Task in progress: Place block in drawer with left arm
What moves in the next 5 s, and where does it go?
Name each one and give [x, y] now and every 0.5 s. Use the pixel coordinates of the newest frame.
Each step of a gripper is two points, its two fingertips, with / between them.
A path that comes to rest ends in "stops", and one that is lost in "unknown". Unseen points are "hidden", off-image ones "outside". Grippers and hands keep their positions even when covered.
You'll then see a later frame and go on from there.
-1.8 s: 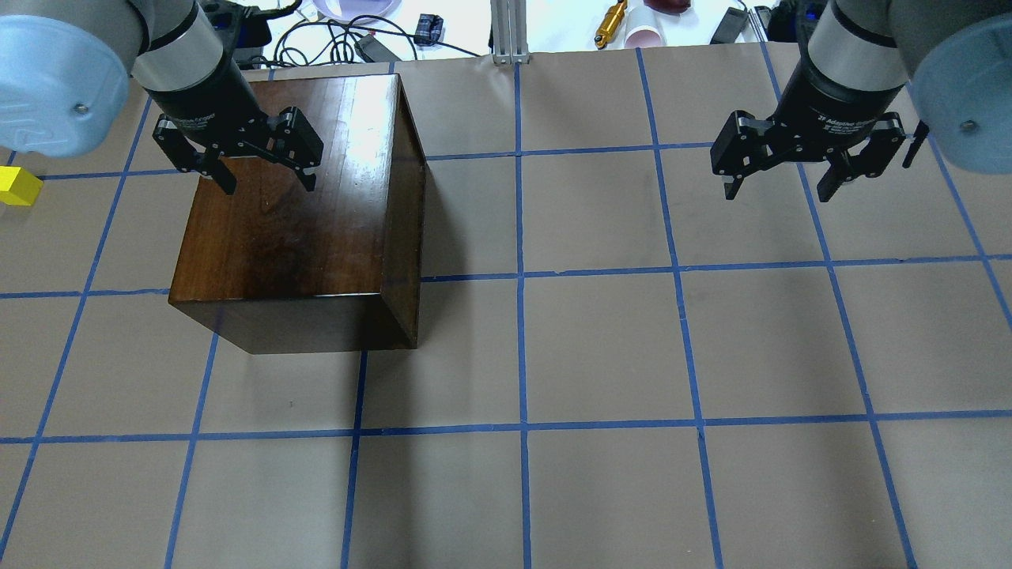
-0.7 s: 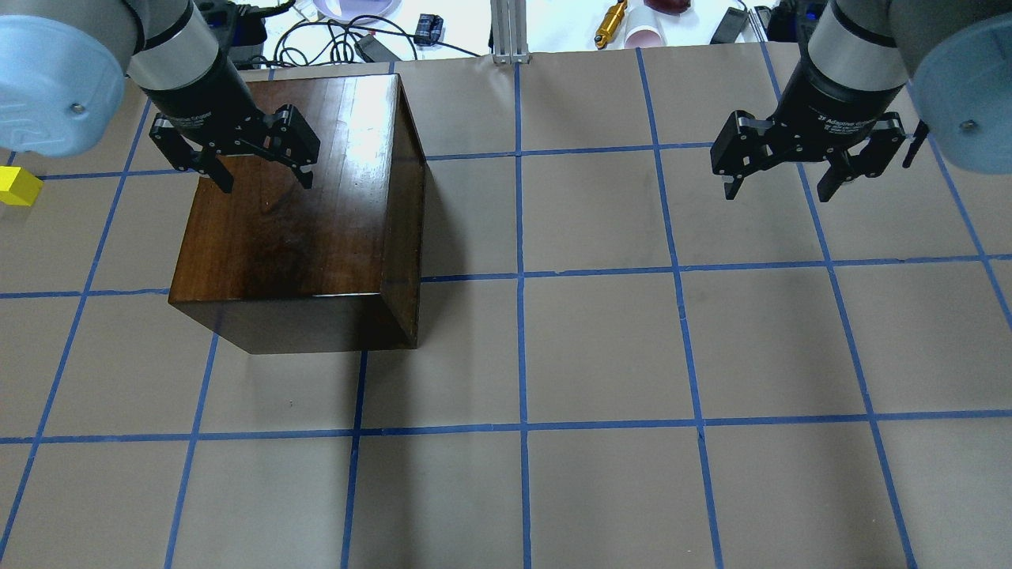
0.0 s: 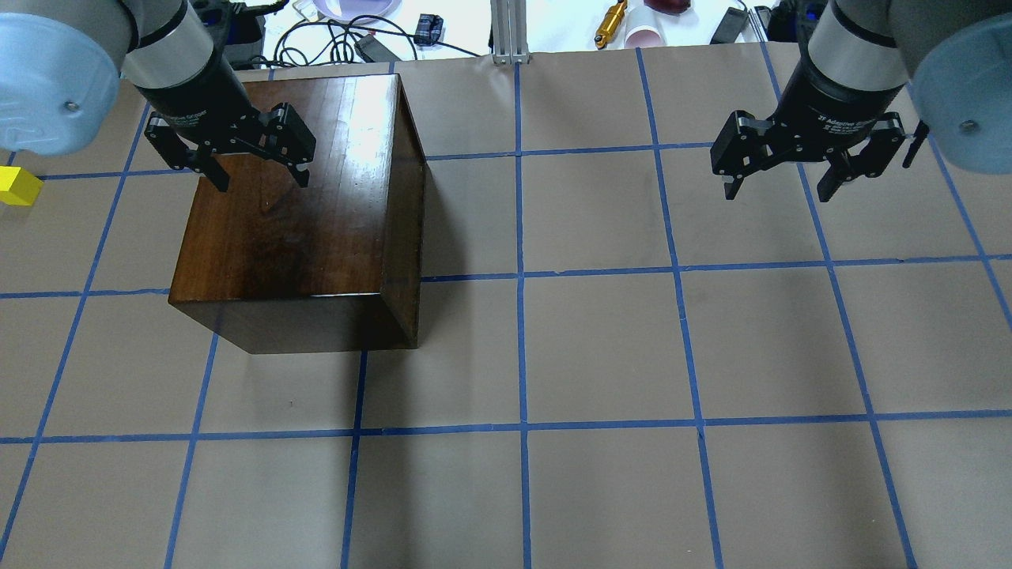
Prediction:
robot's left gripper: [230, 185]/[303, 181] [232, 186]/[305, 182] [207, 179]/[280, 169] [137, 166]/[203, 150] [77, 174]/[138, 164] [97, 187]/[151, 178] [126, 199]/[173, 193] [145, 215]/[188, 209] [156, 221]/[198, 215] [167, 222]/[207, 215] [169, 223]/[208, 217]

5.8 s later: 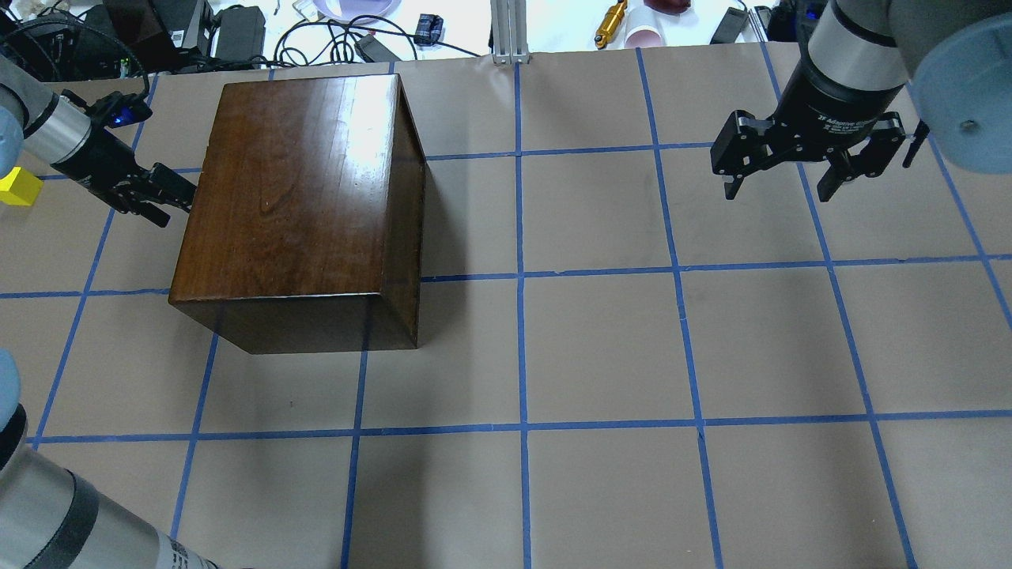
wooden drawer with metal handle: [285, 212] [277, 212] [270, 212] [260, 212] [249, 212] [238, 212] [228, 212] [220, 212] [210, 212] [208, 212] [202, 210]
robot's left gripper: [169, 222]/[207, 217] [164, 218]/[203, 215] [159, 215]/[197, 213] [147, 219]/[184, 217] [137, 213]/[174, 212] [127, 209]/[164, 209] [115, 207]/[152, 208] [111, 204]/[147, 207] [98, 204]/[135, 207] [94, 202]/[130, 205] [87, 197]/[124, 201]

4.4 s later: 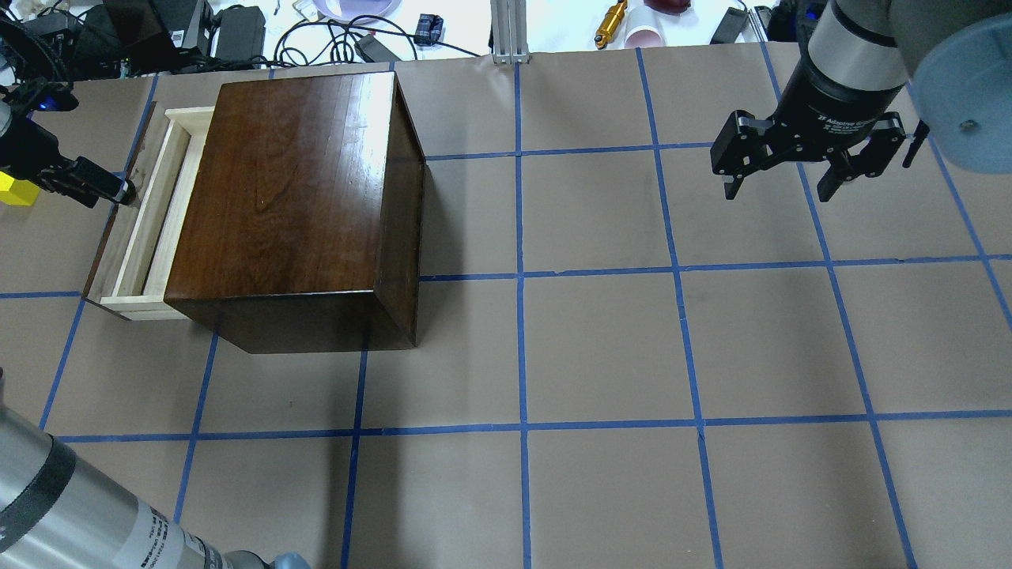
robot's left gripper: [95, 203]/[131, 206] [87, 198]/[125, 201] [85, 197]/[123, 201] [80, 194]/[118, 198] [80, 197]/[118, 200] [66, 196]/[105, 200] outside/[45, 171] outside/[7, 166] outside outside outside/[15, 185]

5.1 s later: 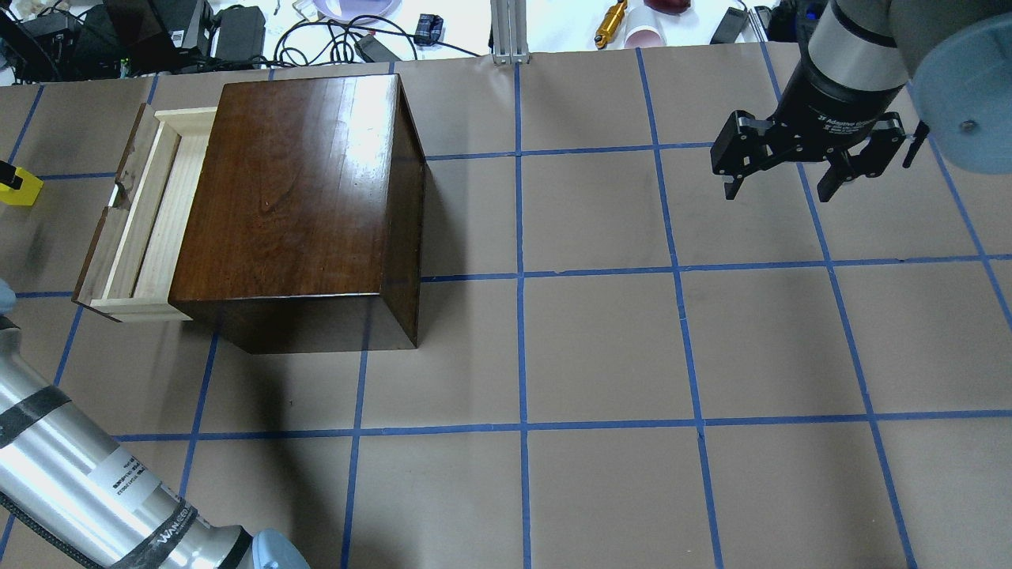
yellow block: [17, 187] [17, 187] [17, 187] [12, 181] [5, 175] hidden hidden [93, 133] [132, 156] [167, 186] [173, 194]
robot's left gripper: outside/[15, 184] outside/[22, 186] outside/[29, 191] outside/[19, 186] outside outside [24, 128]/[58, 120] [85, 145]/[119, 137] [130, 168]/[161, 163] [159, 192]/[188, 190] [155, 195]/[198, 191]

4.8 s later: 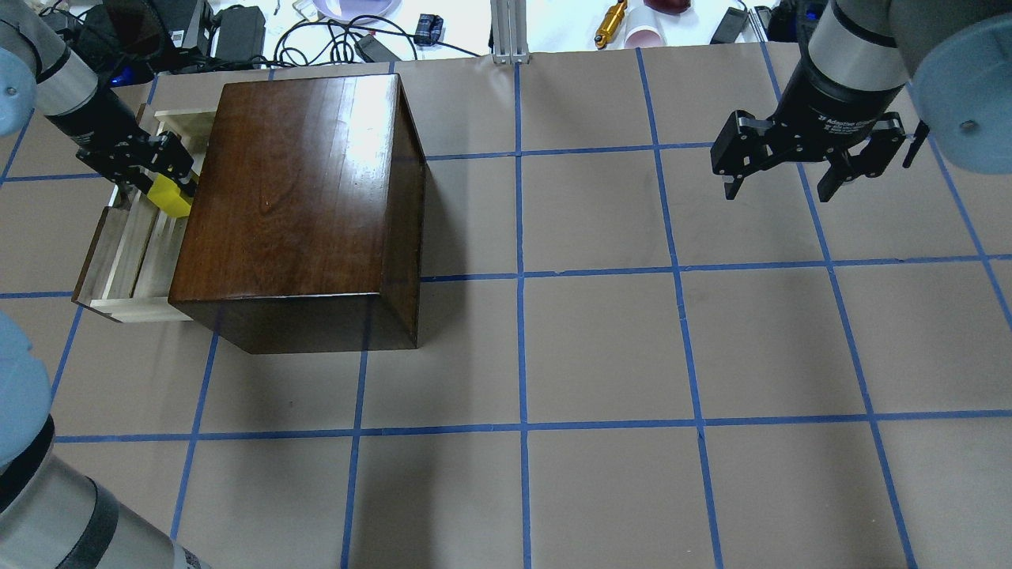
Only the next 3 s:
robot's left gripper: [162, 196]/[194, 193] [140, 180]/[192, 175] [122, 142]/[184, 135] [123, 116]/[197, 114] [191, 125]/[264, 124] [226, 146]/[299, 144] [238, 174]/[312, 170]

